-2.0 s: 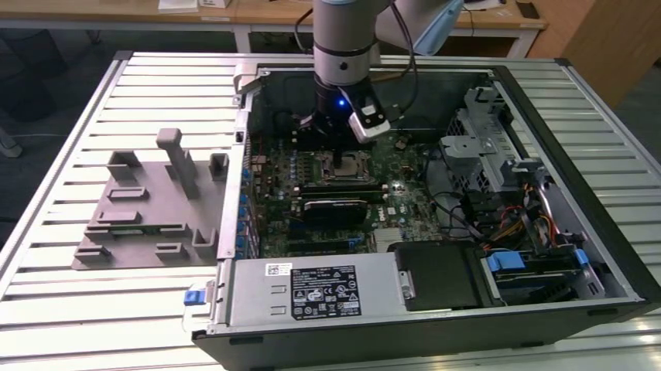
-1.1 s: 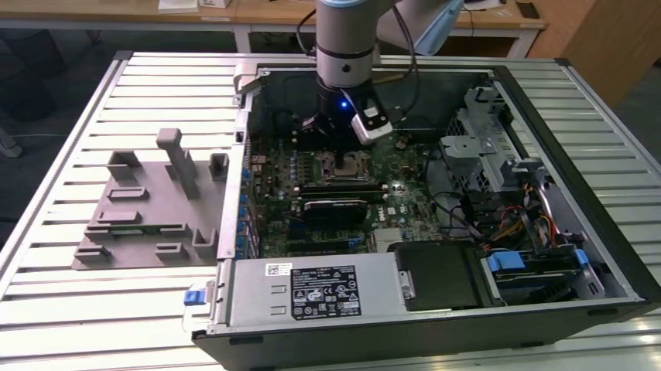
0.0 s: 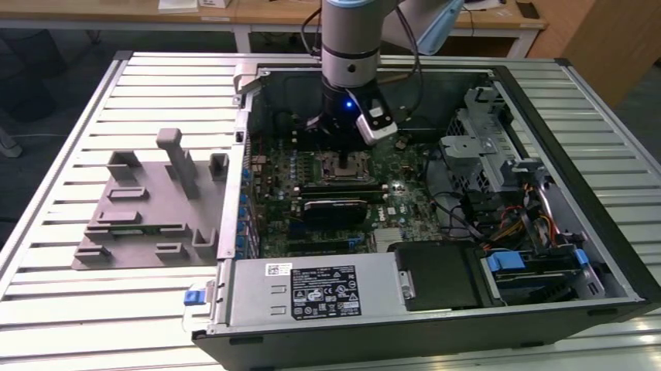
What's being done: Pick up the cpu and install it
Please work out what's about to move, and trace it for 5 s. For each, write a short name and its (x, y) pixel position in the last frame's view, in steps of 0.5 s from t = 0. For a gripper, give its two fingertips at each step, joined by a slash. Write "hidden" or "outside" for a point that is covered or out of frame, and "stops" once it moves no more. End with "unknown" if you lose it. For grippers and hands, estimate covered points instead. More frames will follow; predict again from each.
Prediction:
gripper: (342, 169)/(341, 169) (342, 167)/(342, 167) (338, 167)/(338, 167) (332, 167)/(332, 167) stops

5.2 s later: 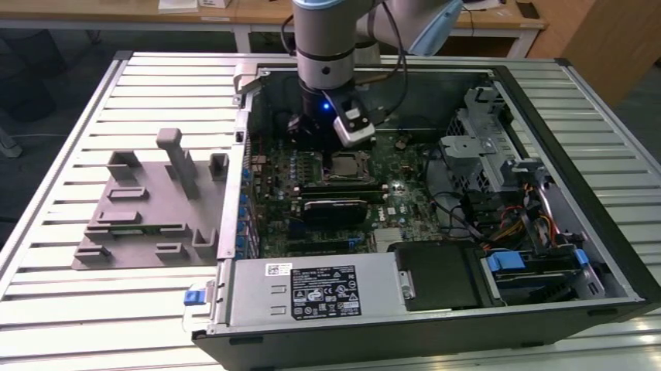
gripper: (327, 168)/(326, 168) (327, 170)/(326, 170) (327, 170)/(327, 170) (330, 170)/(330, 170) (331, 169)/(330, 169) (331, 165)/(331, 165) (332, 161)/(331, 161) (332, 161)/(332, 161) (345, 162)/(345, 162) (349, 161)/(348, 161) (349, 158)/(349, 158)

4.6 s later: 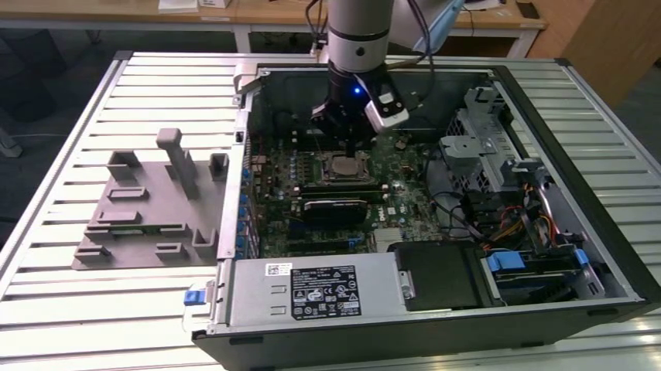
gripper: (349, 160)/(348, 160) (349, 158)/(349, 158) (349, 158)/(349, 158) (348, 158)/(348, 158) (346, 158)/(345, 158) (343, 158)/(342, 158) (339, 158)/(339, 158) (335, 158)/(335, 158) (331, 158)/(330, 158) (324, 158)/(324, 158) (319, 158)/(319, 158)

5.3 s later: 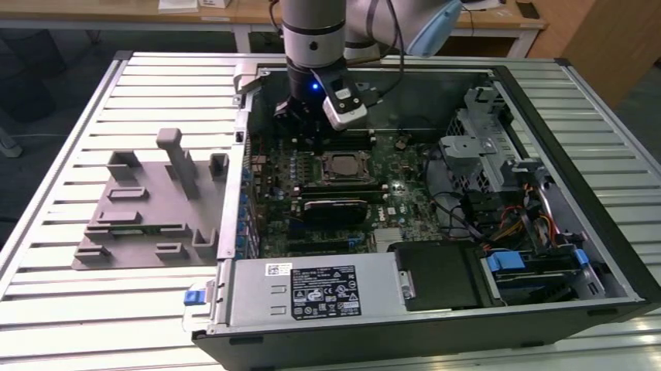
gripper: (318, 157)/(318, 157) (319, 155)/(318, 155) (318, 154)/(318, 154) (315, 154)/(315, 154) (313, 154)/(313, 154) (311, 153)/(311, 153) (308, 151)/(307, 151) stops

